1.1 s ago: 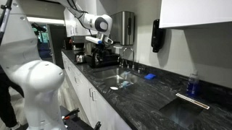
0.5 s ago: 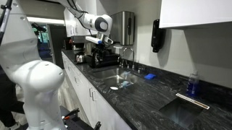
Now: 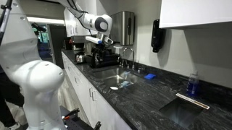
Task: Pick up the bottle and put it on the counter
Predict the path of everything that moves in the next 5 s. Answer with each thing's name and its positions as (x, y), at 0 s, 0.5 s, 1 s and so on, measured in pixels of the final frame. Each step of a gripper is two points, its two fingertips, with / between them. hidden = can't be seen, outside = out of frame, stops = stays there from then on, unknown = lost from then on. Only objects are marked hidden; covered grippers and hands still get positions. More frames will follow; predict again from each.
gripper: (100, 63)/(93, 59) (100, 63)/(93, 59) (100, 63)/(93, 59) (100, 63)/(93, 59) (101, 63)/(94, 59) (107, 64)/(100, 61) (116, 69)/(109, 66) (122, 72)/(116, 70) (126, 75)/(120, 73) (128, 76)/(121, 74) (129, 78)/(124, 77)

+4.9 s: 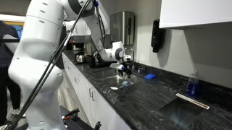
clear bottle of blue dish soap with white label: (125, 84) (125, 85) (126, 83) (131, 74) (138, 71) (138, 72) (138, 75) (137, 77) stops
gripper: (129, 77)/(123, 76) (129, 79)/(125, 78) (129, 76)/(125, 75) (133, 66)/(129, 65) (140, 61)/(137, 59) (142, 64)/(139, 63) (141, 67)/(139, 65) (141, 68)/(138, 66) (139, 68)/(136, 65) (130, 69)/(126, 65) (127, 59)/(122, 57)

